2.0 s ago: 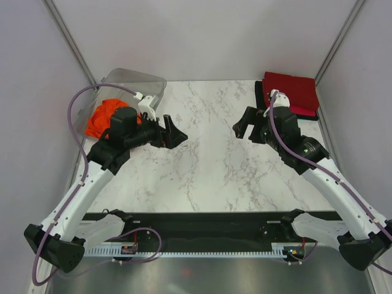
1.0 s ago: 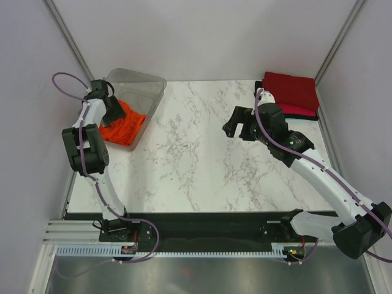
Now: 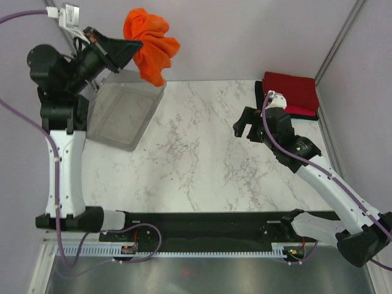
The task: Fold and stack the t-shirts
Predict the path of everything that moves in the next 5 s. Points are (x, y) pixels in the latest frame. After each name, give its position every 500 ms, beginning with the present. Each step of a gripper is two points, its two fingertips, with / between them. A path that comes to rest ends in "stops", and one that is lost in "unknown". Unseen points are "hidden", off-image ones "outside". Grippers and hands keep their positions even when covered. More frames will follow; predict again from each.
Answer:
orange t-shirt: (150, 45) (222, 166) (223, 167) (223, 167) (224, 166) (230, 157) (254, 115) (214, 138) (228, 163) stops
robot's left gripper: (142, 41)/(142, 41) (188, 160)/(194, 159) (182, 169)/(192, 168) (187, 177)/(195, 174) (190, 175)/(192, 174) (194, 145)/(194, 145) (178, 95)/(178, 95) (204, 65)/(204, 65) (188, 141)/(197, 142) (210, 217)/(216, 225) (215, 219)/(220, 229)
robot's right gripper: (235, 126)/(255, 129) (246, 140)/(266, 146) (253, 153)/(266, 159) (264, 144)/(272, 146) (262, 143)/(268, 144) (277, 134)/(277, 134) (347, 86)/(347, 86) (329, 107)/(329, 107) (300, 135)/(300, 135) (291, 137)/(291, 137) (289, 138)/(289, 138)

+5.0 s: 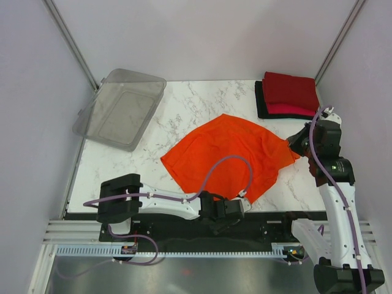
orange t-shirt: (228, 163) (228, 163) (227, 162) (227, 152) (235, 124) (244, 142) (246, 111) (245, 82) (235, 119) (229, 144) (228, 142)
robot's left gripper: (215, 219)/(220, 228) (213, 213)/(219, 222) (210, 220)/(213, 224) (204, 177)/(204, 177) (142, 92)/(142, 92) (158, 103)/(158, 103) (167, 53)/(167, 53) (156, 74)/(156, 74) (174, 172)/(174, 172) (177, 190)/(177, 190) (173, 187)/(173, 187)
robot's right gripper: (289, 138)/(289, 138) (285, 140)/(285, 140) (286, 139)/(286, 139) (300, 117)/(300, 117) (352, 83)/(352, 83) (343, 74)/(343, 74) (309, 24)/(309, 24) (348, 35)/(348, 35) (305, 155)/(305, 155) (314, 166)/(314, 166) (314, 176)/(314, 176)

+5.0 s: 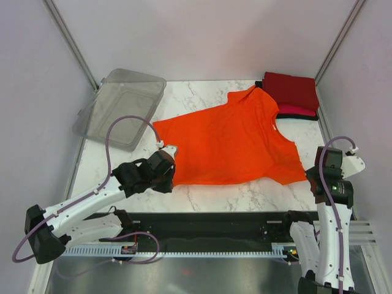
orange t-shirt: (228, 142) (229, 145) (228, 139) (226, 136) stops
robot's left gripper: (172, 186)/(172, 186) (173, 191)/(173, 191) (172, 173)/(172, 173) (165, 166)/(165, 166) (164, 164)/(164, 164) (164, 160)/(164, 160) (163, 161)/(163, 161) (175, 151)/(181, 152) (184, 170)/(189, 171) (178, 172)/(184, 173) (174, 172)/(181, 173)
robot's right gripper: (314, 175)/(314, 175) (306, 176)/(306, 176) (288, 144)/(288, 144) (283, 117)/(283, 117) (277, 109)/(277, 109) (271, 106)/(271, 106) (267, 105)/(267, 105) (264, 108)/(274, 110) (281, 140)/(287, 145) (285, 147)/(291, 152) (293, 150)/(295, 151)

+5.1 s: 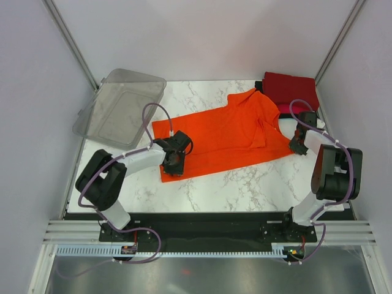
orange t-shirt: (224, 137) (231, 146) (238, 155) (240, 156) (241, 158) (244, 162) (239, 165) (238, 165) (234, 164) stops
robot's left gripper: (173, 174)/(179, 174) (172, 188)/(179, 189) (168, 198)/(176, 199) (186, 178)/(194, 179) (174, 172)/(183, 172) (171, 175)/(179, 175) (157, 174)/(166, 174) (171, 156)/(180, 156) (158, 154)/(166, 153) (156, 153)/(164, 153) (160, 145)/(169, 145)
robot's right gripper: (295, 151)/(296, 152) (307, 160)/(308, 160) (318, 167)/(319, 168) (309, 153)/(311, 155) (298, 155)/(298, 156) (309, 169)/(310, 170) (310, 160)/(312, 163) (287, 141)/(290, 144) (288, 138)/(291, 141) (292, 143)/(295, 145) (294, 140)/(299, 144)

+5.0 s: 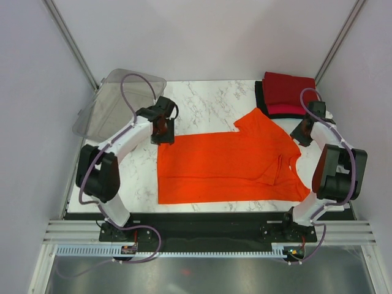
robot's left gripper: (161, 144)/(170, 144) (163, 170)/(171, 170) (159, 174)/(169, 175) (160, 176)/(165, 177) (161, 177)/(161, 177) (160, 177)/(160, 177) (159, 177)/(159, 177) (158, 177)/(162, 177) (159, 179)/(163, 179) (161, 180)/(161, 180) (160, 179)/(160, 179)
robot's right gripper: (294, 139)/(299, 143) (280, 152)/(287, 156) (277, 159)/(285, 163) (277, 157)/(285, 161) (278, 157)/(283, 160) (278, 156)/(282, 158) (281, 157)/(281, 157) (281, 155)/(281, 155) stops

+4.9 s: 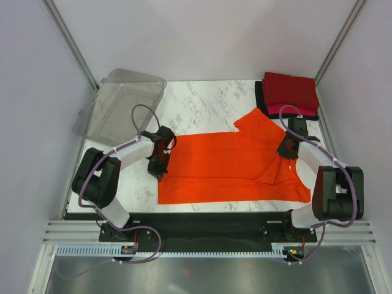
robot's left gripper: (160, 179)/(160, 179) (159, 177)/(159, 177) (156, 177)/(156, 177) (154, 177)/(154, 177) (158, 176)/(163, 176) (162, 179)/(162, 179) (161, 178)/(161, 178) (160, 178)/(160, 178) (157, 177)/(159, 178) (177, 172)/(181, 173) (179, 177)/(183, 178)
robot's right gripper: (281, 155)/(281, 155) (280, 153)/(280, 153) (277, 144)/(277, 144) (273, 142)/(273, 142) (273, 142)/(273, 142) (273, 142)/(273, 142) (274, 142)/(274, 142) (269, 140)/(269, 140) (263, 137)/(269, 138) (261, 158)/(269, 161) (261, 163)/(268, 166)

